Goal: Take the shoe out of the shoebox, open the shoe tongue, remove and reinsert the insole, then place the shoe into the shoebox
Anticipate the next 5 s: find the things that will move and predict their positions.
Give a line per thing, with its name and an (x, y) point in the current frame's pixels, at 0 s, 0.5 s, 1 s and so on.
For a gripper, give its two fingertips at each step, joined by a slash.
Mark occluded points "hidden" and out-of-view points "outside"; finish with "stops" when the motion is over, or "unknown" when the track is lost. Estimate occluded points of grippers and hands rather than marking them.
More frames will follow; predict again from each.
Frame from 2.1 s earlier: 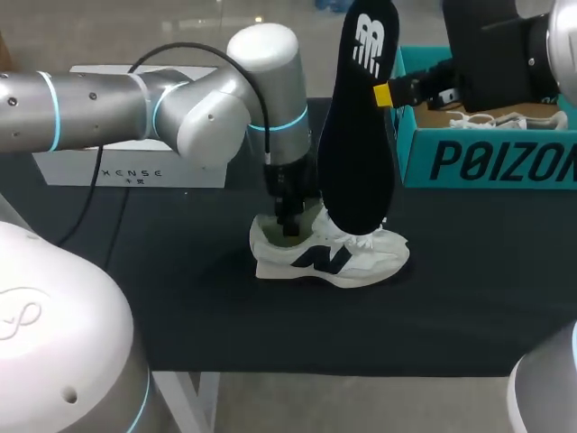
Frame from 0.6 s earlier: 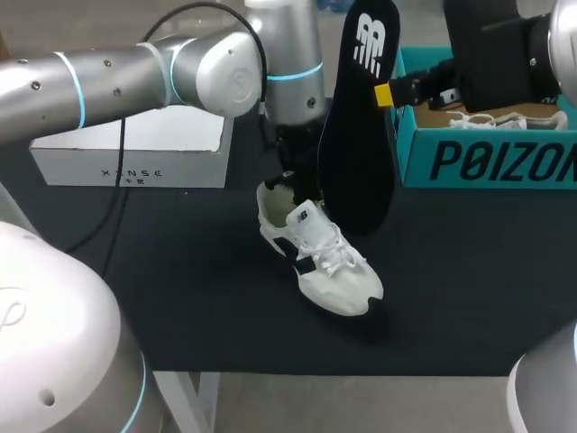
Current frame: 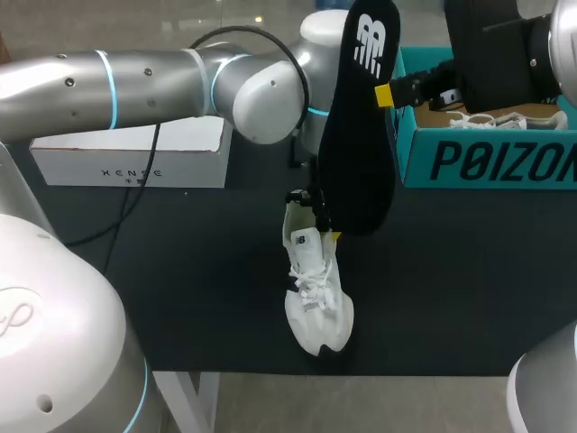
left gripper: (335, 241)/(327, 242) (343, 249)/(335, 248) (359, 229)/(335, 238) (350, 185)/(309, 214) (323, 165)/(286, 206) (306, 147)/(287, 198) (307, 135)/(303, 193) (318, 134)/(322, 193) (326, 133)/(337, 194) stops

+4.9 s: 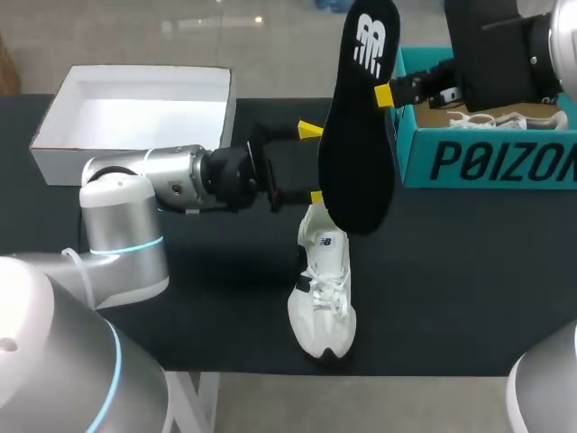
black and blue insole: (360, 119) (402, 153) (414, 184) (386, 168) (351, 163) (329, 161) (331, 161) (328, 164) (320, 167) (323, 173) (323, 175)
left gripper: (326, 133)/(337, 194) (335, 147)/(343, 196) (335, 139)/(336, 181) (325, 143)/(326, 182) (325, 144)/(326, 184) (329, 148)/(326, 183) (330, 159)/(328, 170) (325, 162)/(325, 167) (319, 162)/(318, 167) (322, 168)/(320, 172) (321, 170)/(320, 174)
right gripper: (376, 97)/(380, 102) (422, 126)/(425, 130) (434, 157)/(435, 161) (404, 138)/(407, 142) (365, 133)/(368, 137) (338, 130)/(342, 134) (336, 128)/(341, 133) (336, 129)/(345, 138) (355, 126)/(388, 132) (376, 121)/(417, 112) (393, 115)/(441, 100)

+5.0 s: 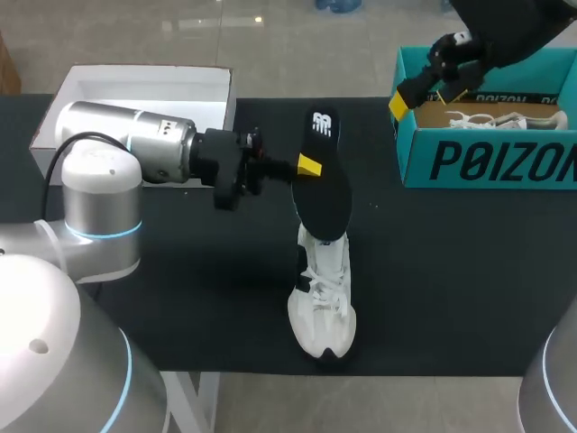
black and blue insole: (323, 175) (323, 176) (324, 178) (322, 177) (319, 168) (321, 153) (321, 155) (321, 150) (321, 143) (321, 135) (321, 135)
left gripper: (321, 170)/(320, 174) (322, 170)/(321, 175) (323, 172)/(322, 176) (321, 168)/(320, 173) (318, 161)/(317, 168) (318, 154)/(319, 159) (318, 156)/(319, 161) (318, 152)/(319, 155) (317, 144)/(319, 145) (317, 137)/(318, 134) (317, 137)/(318, 133)

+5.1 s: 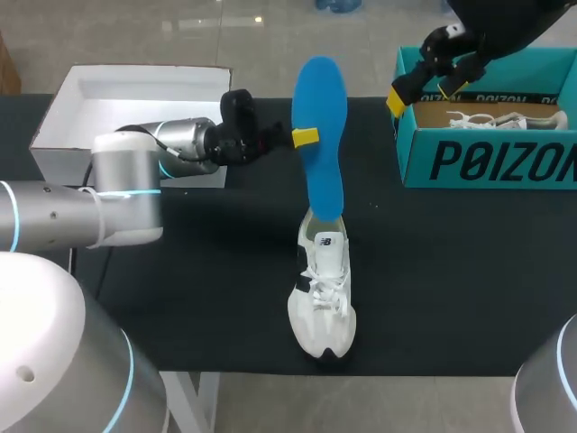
left gripper: (317, 138)/(318, 134) (324, 127)/(325, 123) (325, 126)/(325, 123) (322, 128)/(324, 125) (323, 130)/(324, 126) (323, 130)/(324, 126) (323, 130)/(324, 126) (325, 125)/(326, 121) (324, 124)/(325, 120) (316, 138)/(318, 136) (317, 150)/(317, 153)
right gripper: (390, 110)/(442, 94) (390, 110)/(442, 94) (390, 110)/(442, 94) (390, 110)/(442, 94) (388, 112)/(439, 95) (379, 117)/(429, 99) (386, 109)/(440, 91) stops

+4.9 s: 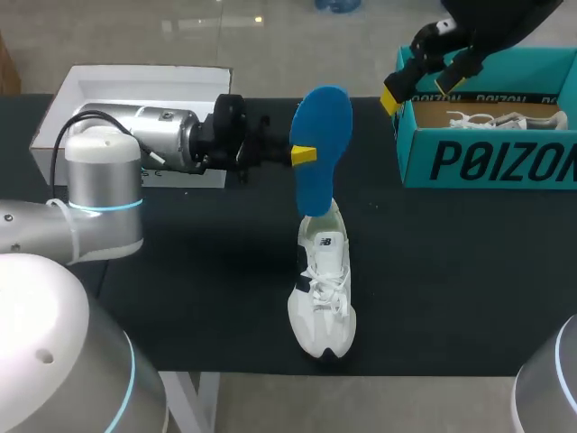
black and blue insole: (320, 148) (322, 141) (323, 135) (320, 143) (316, 155) (312, 166) (315, 176) (311, 182) (306, 182) (307, 178) (308, 173)
left gripper: (316, 152)/(316, 154) (318, 145)/(319, 149) (321, 139)/(321, 143) (318, 143)/(318, 147) (315, 150)/(314, 155) (312, 157)/(309, 162) (316, 167)/(313, 171) (311, 177)/(309, 180) (305, 178)/(304, 182) (307, 175)/(305, 179) (308, 170)/(307, 173)

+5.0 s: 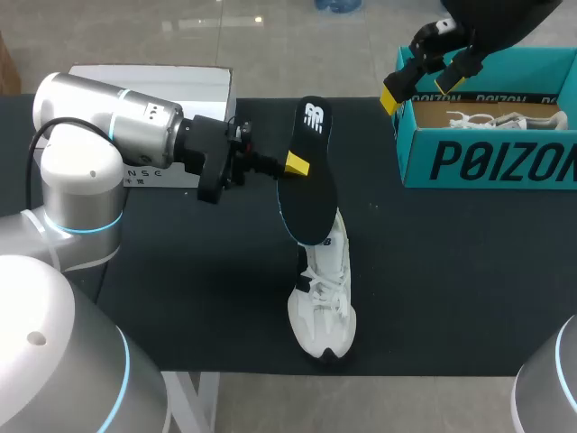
right gripper: (385, 108)/(438, 90) (380, 102)/(435, 87) (394, 136)/(437, 134) (392, 150)/(413, 156) (377, 151)/(390, 161) (359, 150)/(369, 164) (342, 149)/(347, 167) (328, 155)/(334, 174) (321, 162)/(326, 176) (318, 167)/(321, 174) (316, 169)/(318, 172)

